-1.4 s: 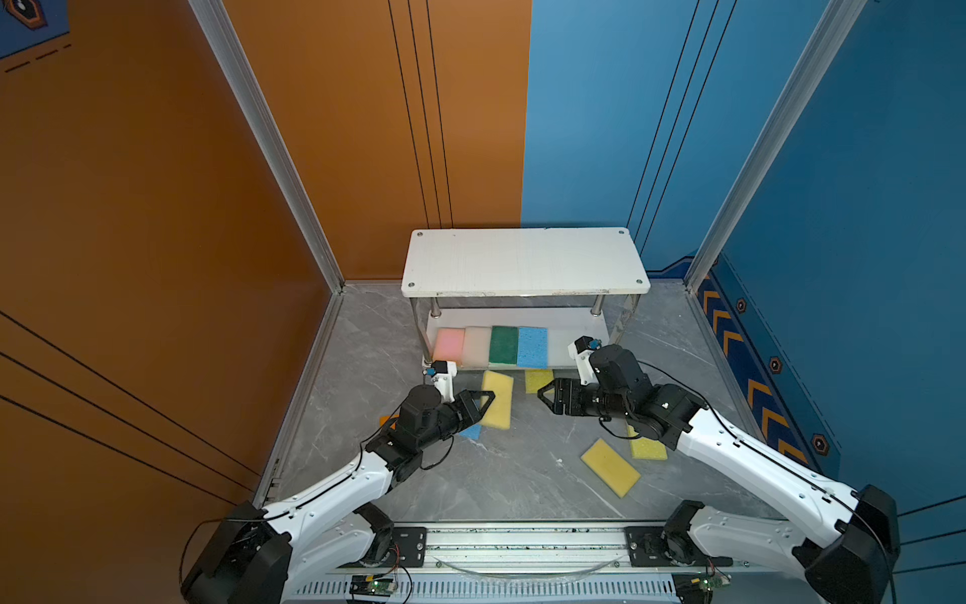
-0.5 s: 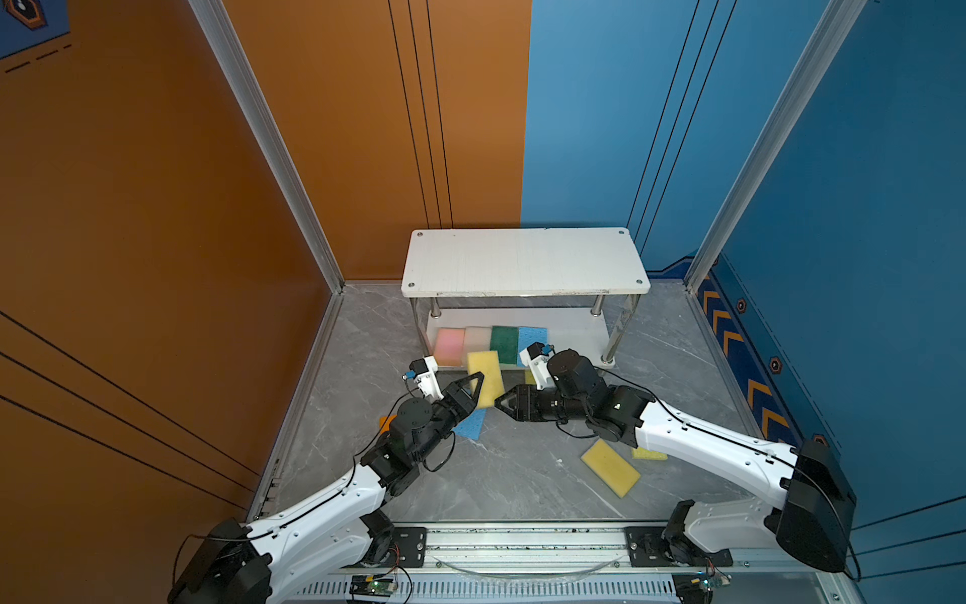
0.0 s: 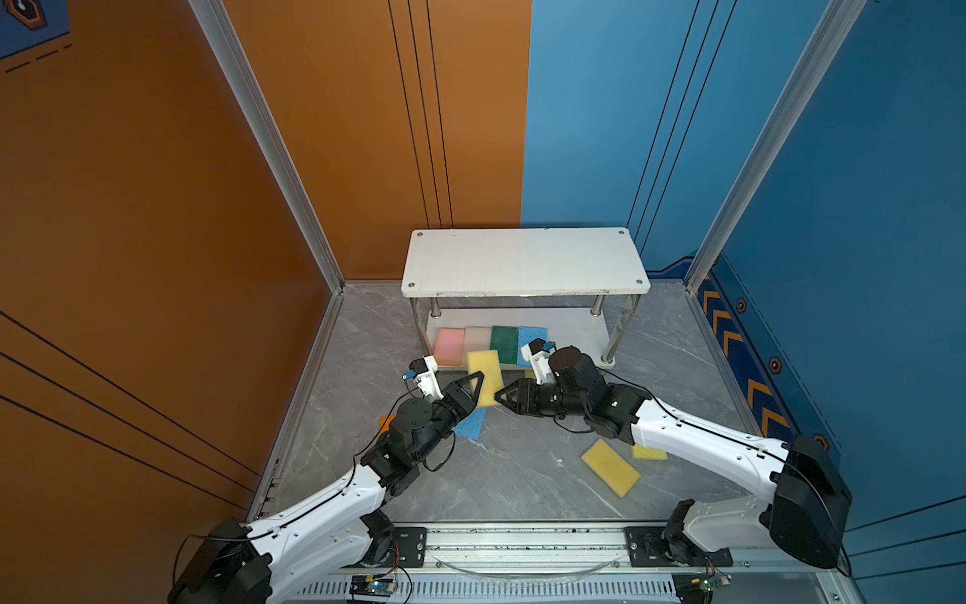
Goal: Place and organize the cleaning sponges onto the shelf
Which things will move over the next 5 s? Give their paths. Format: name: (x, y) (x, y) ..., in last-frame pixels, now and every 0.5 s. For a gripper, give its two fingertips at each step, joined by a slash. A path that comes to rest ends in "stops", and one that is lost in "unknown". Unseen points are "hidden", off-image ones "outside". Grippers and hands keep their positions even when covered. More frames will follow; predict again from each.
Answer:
pale yellow sponge: (485, 379) (500, 372) (515, 365) (532, 358) (553, 350) (563, 344) stops
robot's left gripper: (479, 377)/(483, 374) (479, 376)/(482, 373) (473, 376)/(481, 368) (436, 383)/(452, 372) (417, 401)/(434, 387) stops
robot's right gripper: (496, 396)/(505, 398) (497, 399)/(502, 400) (506, 393)/(506, 393) (563, 374)/(563, 374) (577, 364)/(577, 364) (577, 361)/(577, 361) (576, 356)/(576, 356) (574, 356)/(577, 356) (568, 354)/(582, 358) (559, 347)/(581, 353) (556, 341)/(578, 348)

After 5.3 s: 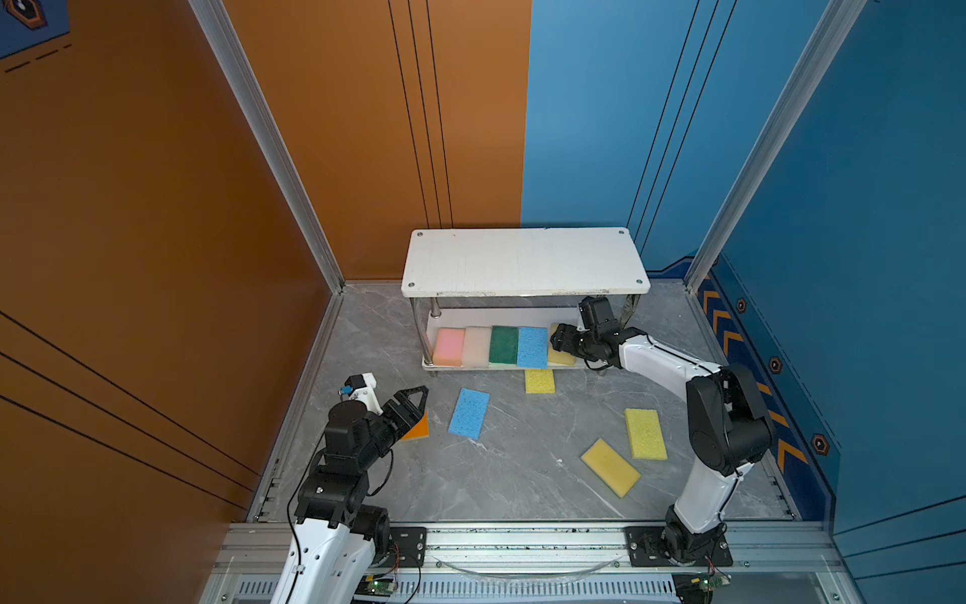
bright yellow porous sponge: (645, 433) (645, 433) (645, 433) (645, 433) (643, 431) (641, 427) (627, 425) (599, 423) (538, 420) (504, 417) (484, 401)
robot's left gripper: (410, 405)/(426, 389) (409, 407)/(425, 390) (408, 409)/(428, 389) (427, 419)/(451, 401) (448, 421)/(475, 409) (440, 414)/(465, 402) (440, 414)/(465, 402) (449, 413)/(473, 401) (482, 412)/(503, 406) (487, 406)/(499, 403) (473, 389)/(474, 388)
robot's right gripper: (553, 338)/(575, 345) (553, 337)/(576, 344) (552, 340)/(577, 343) (565, 389)/(593, 391) (630, 422)/(659, 439) (637, 425)/(663, 442) (640, 424)/(645, 428) (621, 421)/(622, 422) (545, 419)/(545, 419) (504, 414)/(505, 414) (500, 402)/(518, 406)

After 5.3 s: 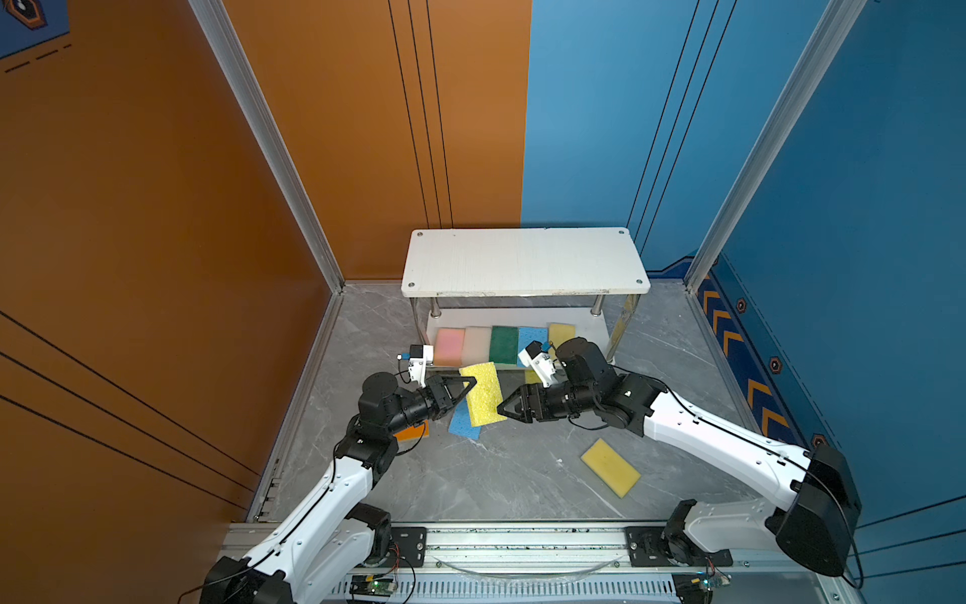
bright yellow porous sponge: (483, 394) (486, 394) (485, 393) (483, 371) (480, 340) (475, 309) (457, 285) (440, 262) (436, 264) stops
robot's left gripper: (474, 381)/(475, 381) (479, 381)/(479, 380) (478, 379)/(478, 378) (476, 377)/(476, 377) (451, 377)/(457, 368) (415, 411)/(438, 403) stops
robot's right gripper: (499, 409)/(515, 409) (500, 413)/(512, 412) (500, 416)/(507, 415) (504, 415)/(504, 415) (503, 396)/(504, 396) (492, 326)/(493, 326) (461, 283)/(461, 283) (452, 286)/(453, 286) (444, 274)/(458, 280) (440, 264)/(457, 270) (434, 255)/(450, 262)

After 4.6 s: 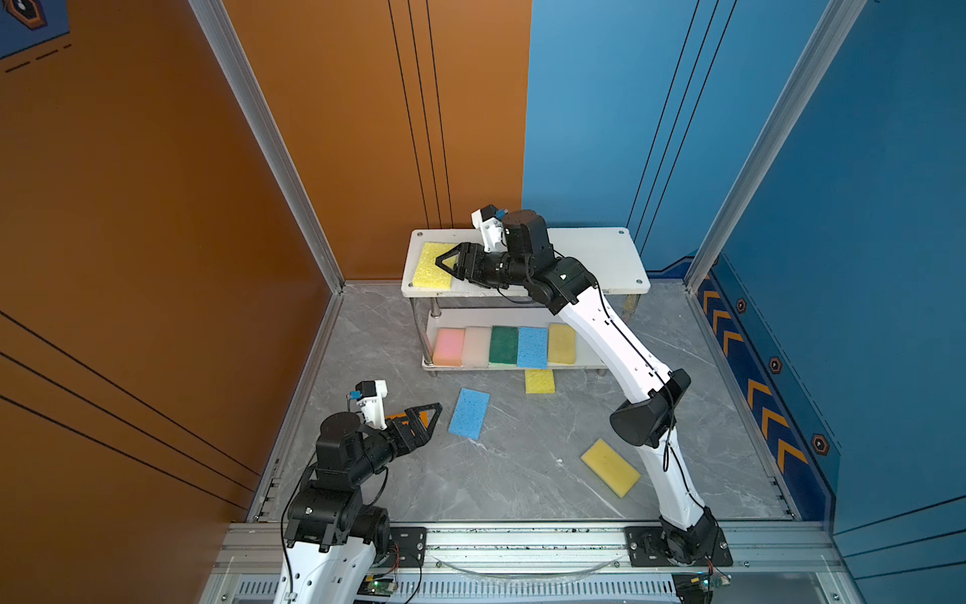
robot's right gripper: (438, 261)/(455, 268) (434, 254)/(450, 261) (431, 254)/(447, 260) (436, 260)/(454, 267) (432, 265)/(450, 272) (428, 271)/(447, 277) (465, 310)/(486, 311) (495, 410)/(515, 411) (475, 418)/(491, 420) (474, 416)/(484, 418) (482, 416)/(482, 416)

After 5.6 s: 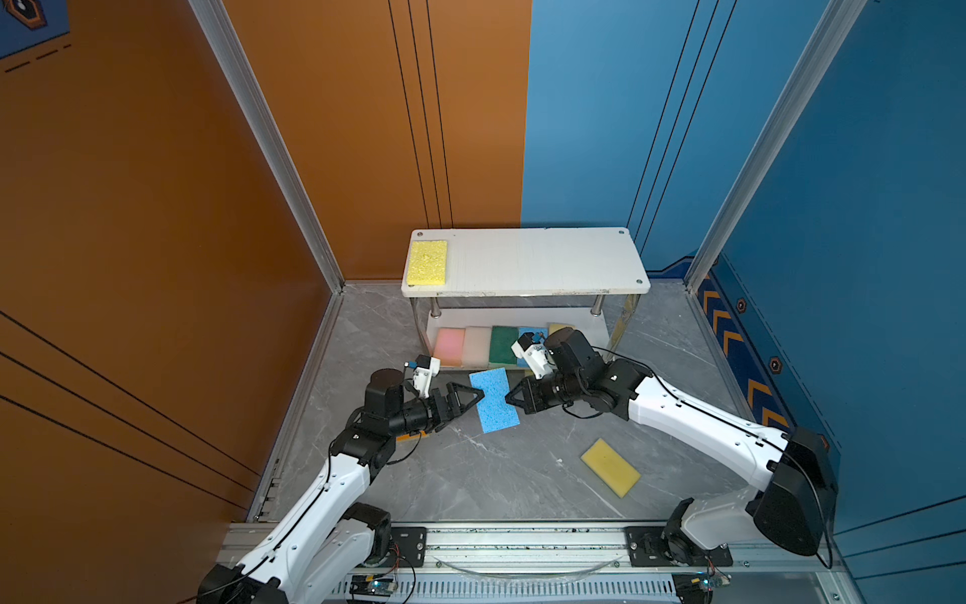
blue porous sponge: (494, 400) (498, 406) (496, 404) (492, 400) (490, 399) (489, 399) (489, 399) (493, 392) (507, 337) (482, 269) (463, 254)
robot's left gripper: (465, 407)/(482, 395) (487, 394)/(494, 389) (490, 391)/(490, 390) (483, 383)/(484, 382) (483, 384)/(483, 384) (482, 383)/(483, 383) (482, 384)/(483, 383) (468, 381)/(475, 371) (423, 393)/(445, 382) (420, 407)/(445, 395) (419, 412)/(445, 400)
robot's right gripper: (507, 399)/(507, 399) (510, 405)/(511, 405) (506, 407)/(517, 404) (511, 421)/(526, 417) (507, 422)/(520, 418) (506, 419)/(516, 416) (510, 418)/(512, 418) (514, 416)/(514, 416) (535, 360)/(535, 360) (507, 284)/(507, 284) (480, 277)/(480, 277)

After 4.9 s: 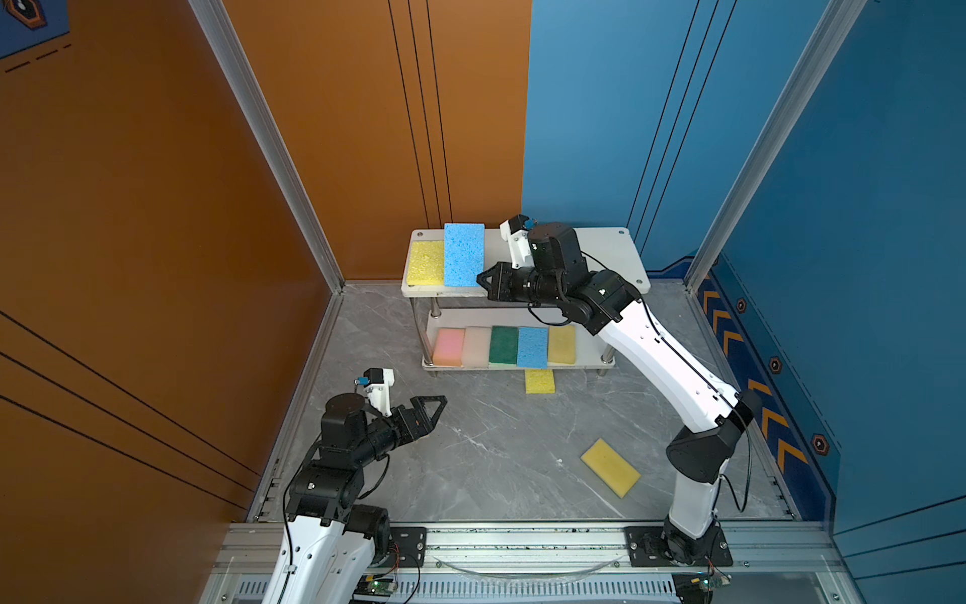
orange sponge: hidden hidden hidden hidden hidden hidden hidden (403, 426) (418, 425) (439, 425) (456, 423)
robot's left gripper: (419, 411)/(445, 399) (418, 414)/(444, 403) (418, 415)/(444, 404) (417, 415)/(444, 403) (418, 415)/(444, 403) (418, 415)/(444, 403) (398, 420)/(428, 400) (385, 425)/(415, 400) (377, 424)/(406, 399) (391, 423)/(420, 400) (444, 455)/(477, 442)
robot's right gripper: (480, 278)/(480, 278) (484, 272)/(484, 272) (482, 274)/(482, 274) (477, 278)/(481, 279) (471, 276)/(486, 280) (467, 283)/(487, 284) (509, 330)/(531, 329) (546, 380)/(568, 378) (545, 382)/(568, 382) (541, 381)/(563, 381) (536, 385)/(559, 386)

